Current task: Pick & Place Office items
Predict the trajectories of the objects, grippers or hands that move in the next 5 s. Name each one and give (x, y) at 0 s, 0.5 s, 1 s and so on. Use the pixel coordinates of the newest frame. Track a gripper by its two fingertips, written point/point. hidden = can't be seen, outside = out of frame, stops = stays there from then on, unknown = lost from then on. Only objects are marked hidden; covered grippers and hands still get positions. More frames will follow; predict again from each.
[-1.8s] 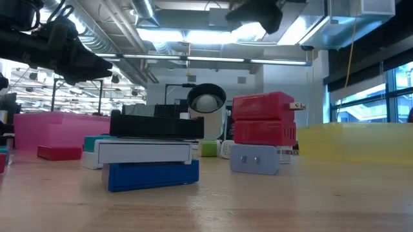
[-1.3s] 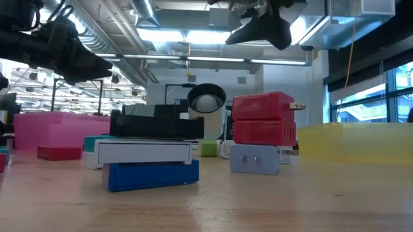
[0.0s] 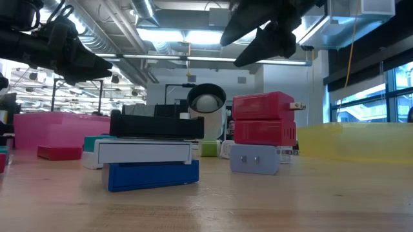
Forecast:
pink-red wall charger with prongs: (265, 106) (265, 106) (265, 106) (265, 106) (265, 106) (265, 106) (265, 106) (266, 107) (272, 101) (297, 88) (347, 75)
robot's right gripper: (224, 43)/(238, 64) (228, 38)/(236, 61) (224, 58)/(243, 82) (235, 80)/(257, 99) (231, 71)/(256, 98) (237, 85)/(262, 109) (239, 101)/(264, 118) (242, 103)/(262, 116) (244, 101)/(259, 111) (267, 80)/(280, 84) (327, 77)/(338, 77)

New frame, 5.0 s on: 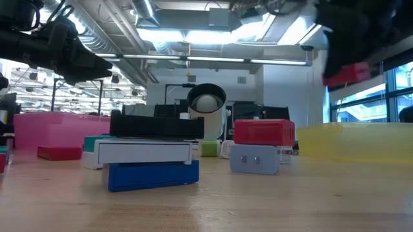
pink-red wall charger with prongs: (347, 75) (355, 100) (349, 126) (339, 145) (335, 149) stops
robot's right gripper: (327, 77)/(338, 77) (339, 101)/(355, 105) (323, 113)/(341, 117) (315, 126)/(332, 132) (312, 126)/(332, 132) (297, 110)/(324, 121) (268, 87)/(297, 102) (236, 115)/(268, 121) (237, 139)/(270, 140) (233, 145)/(266, 146) (238, 145)/(259, 146)

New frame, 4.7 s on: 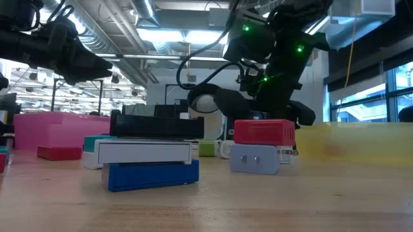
small white charger: hidden hidden hidden hidden (310, 97) (336, 111) hidden hidden hidden hidden hidden
robot's right gripper: (235, 145)/(264, 147) (239, 145)/(254, 146) (239, 142)/(251, 144) (253, 121)/(264, 122) (296, 96)/(307, 96) (326, 108)/(337, 107) (342, 137)/(355, 137) (343, 141)/(357, 141) (339, 141)/(363, 140) (315, 106)/(356, 105) (265, 117)/(305, 124)

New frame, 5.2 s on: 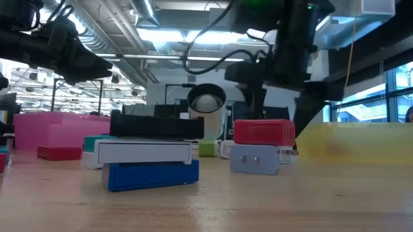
green and white charger: (279, 155) (279, 155) (279, 154) (285, 143) (301, 116) (310, 99) hidden hidden hidden hidden hidden
robot's right gripper: (254, 131)/(293, 137) (255, 152)/(292, 152) (258, 151)/(285, 152) (259, 150)/(274, 151) (273, 125)/(288, 125) (317, 90)/(330, 87) (333, 125)/(347, 123) (325, 137)/(340, 136) (316, 137)/(346, 136) (285, 108)/(320, 113) (243, 104)/(281, 113)

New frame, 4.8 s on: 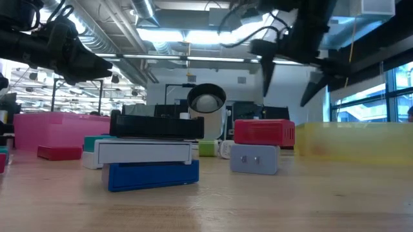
white cube charger: (228, 150) (228, 150) (228, 150) hidden hidden hidden hidden (340, 108) (356, 135) (366, 152) (367, 153)
robot's right gripper: (265, 97)/(302, 106) (220, 121)/(260, 127) (210, 147)/(251, 151) (215, 153)/(249, 155) (229, 153)/(243, 153) (263, 109)/(275, 108) (296, 86)/(307, 82) (327, 115)/(342, 114) (334, 137)/(350, 138) (328, 138)/(358, 140) (309, 106)/(346, 110)

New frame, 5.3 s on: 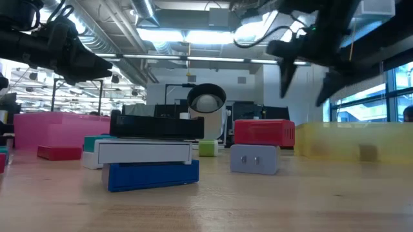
robot's right gripper: (283, 98)/(317, 106) (229, 79)/(243, 87) (217, 60)/(227, 75) (217, 58)/(220, 73) (236, 60)/(238, 68) (238, 74)/(251, 86) (244, 110)/(257, 116) (244, 103)/(258, 113) (247, 131)/(262, 134) stops

